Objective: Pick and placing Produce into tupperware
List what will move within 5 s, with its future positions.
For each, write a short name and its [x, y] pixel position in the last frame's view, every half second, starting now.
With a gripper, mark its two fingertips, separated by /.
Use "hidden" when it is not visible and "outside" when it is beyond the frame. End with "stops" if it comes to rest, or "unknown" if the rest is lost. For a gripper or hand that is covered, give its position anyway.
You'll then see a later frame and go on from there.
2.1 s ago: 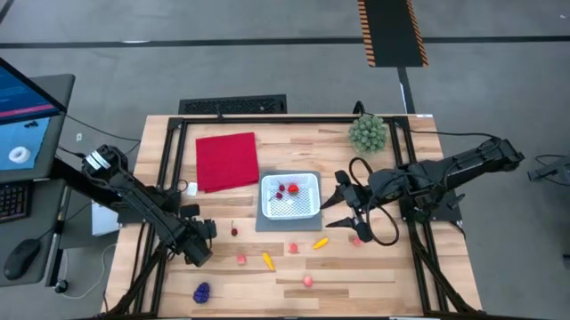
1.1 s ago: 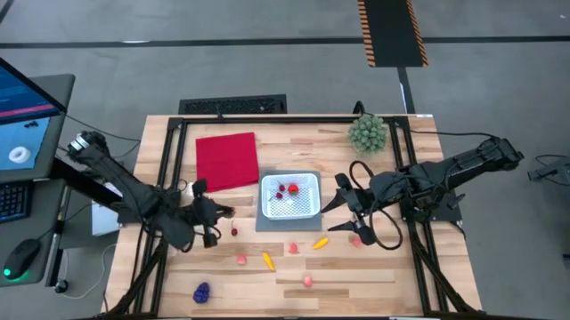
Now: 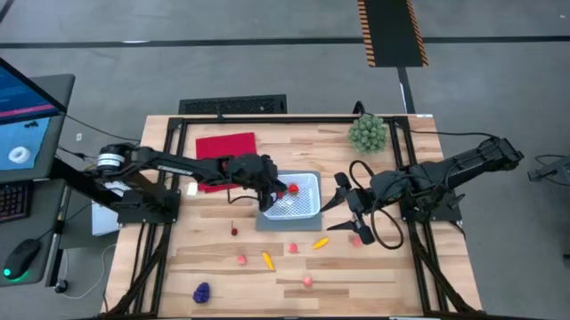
red strawberry: [280, 194] [286, 206] [285, 211] stops
robot's left gripper: [287, 187]/[287, 187] [292, 181]/[293, 184] [293, 169]/[294, 179] [262, 179]/[261, 191] [235, 191]/[233, 204] [231, 201]/[229, 213] stops
robot's right gripper: [327, 230]/[320, 212] [327, 230]/[320, 211] [323, 222]/[317, 204] [347, 206]/[341, 187] [359, 193]/[358, 176] [356, 214]/[357, 199] [360, 229]/[364, 215] [359, 246]/[363, 232] [356, 248]/[360, 234] [355, 244]/[356, 239] [338, 227]/[339, 220]

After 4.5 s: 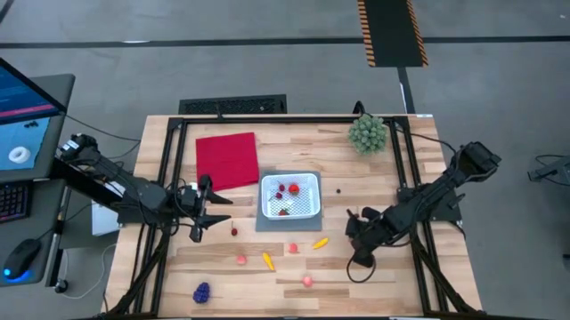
small pink peach: hidden hidden hidden [296, 182] [292, 187] [296, 195] [304, 210] stops
robot's left gripper: [234, 204]/[232, 216] [233, 203]/[232, 216] [233, 203]/[232, 216] [233, 203]/[232, 216] [234, 203]/[232, 216] [234, 204]/[232, 216] [234, 204]/[232, 216] [235, 209]/[236, 219] [241, 233]/[244, 244] [240, 251]/[243, 263] [241, 253]/[244, 265]
robot's right gripper: [355, 244]/[356, 239] [338, 227]/[339, 220] [314, 200]/[315, 193] [296, 183]/[296, 176] [297, 192]/[298, 185] [297, 198]/[299, 186] [300, 199]/[300, 183] [322, 201]/[322, 181] [333, 210]/[332, 189] [336, 218]/[336, 197] [338, 221]/[337, 199]

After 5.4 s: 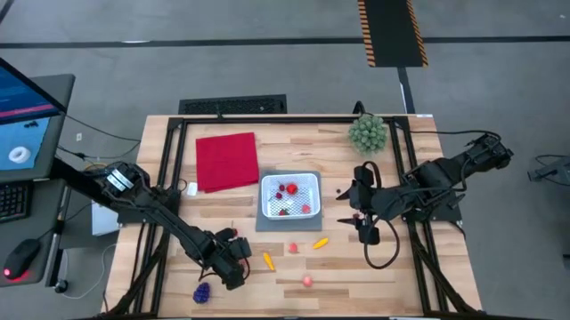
small pink peach: [241, 260] [242, 261] [248, 256] [260, 206] [272, 180] [279, 187] [298, 198] [303, 200] stops
robot's left gripper: [240, 256]/[243, 268] [244, 259]/[245, 265] [252, 249]/[252, 256] [262, 198]/[262, 206] [277, 180]/[278, 186] [280, 189]/[282, 194] [278, 184]/[282, 194] [251, 188]/[255, 201] [233, 207]/[237, 221] [229, 218]/[233, 232] [230, 224]/[234, 236]

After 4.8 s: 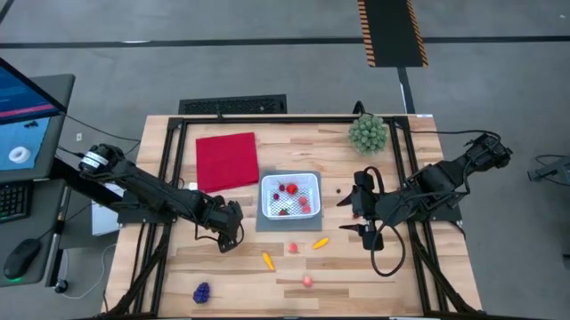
robot's left gripper: [231, 223]/[235, 236] [232, 225]/[236, 238] [233, 227]/[237, 238] [235, 230]/[236, 235] [235, 232]/[236, 233] [237, 230]/[238, 232] [252, 209]/[252, 211] [269, 185]/[270, 187] [277, 200]/[278, 202] [279, 195]/[281, 206] [278, 193]/[279, 207]

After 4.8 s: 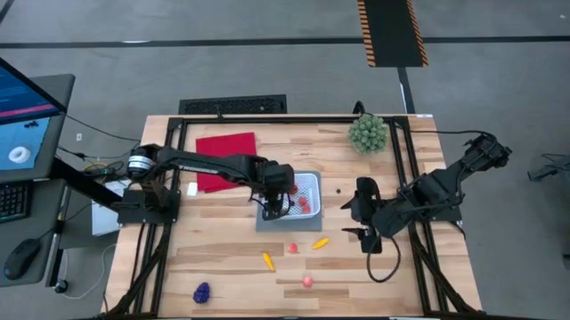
dark red cherry: hidden hidden hidden hidden hidden hidden hidden [344, 214] [321, 197] [306, 190] hidden
robot's left gripper: [280, 191]/[281, 204] [268, 202]/[268, 218] [253, 227]/[252, 245] [236, 233]/[237, 251] [232, 233]/[234, 251] stops
robot's right gripper: [342, 229]/[341, 208] [350, 208]/[354, 190] [356, 207]/[361, 192] [356, 214]/[360, 199] [355, 218]/[360, 205] [354, 220]/[359, 208] [356, 216]/[357, 212] [343, 216]/[344, 213] [321, 200]/[321, 196] [306, 193]/[307, 189] [301, 203]/[302, 197]

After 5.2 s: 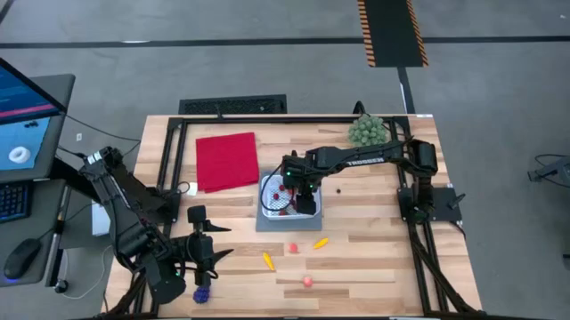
small dark blueberry: [338, 191] hidden hidden hidden hidden hidden hidden hidden hidden [331, 204] hidden
robot's right gripper: [300, 204]/[300, 194] [306, 198]/[307, 183] [326, 194]/[329, 180] [334, 189]/[338, 178] [338, 190]/[341, 180] [337, 194]/[341, 184] [337, 193]/[340, 185] [339, 194]/[341, 188] [340, 192]/[341, 189] [334, 193]/[335, 190] [338, 210]/[341, 198]

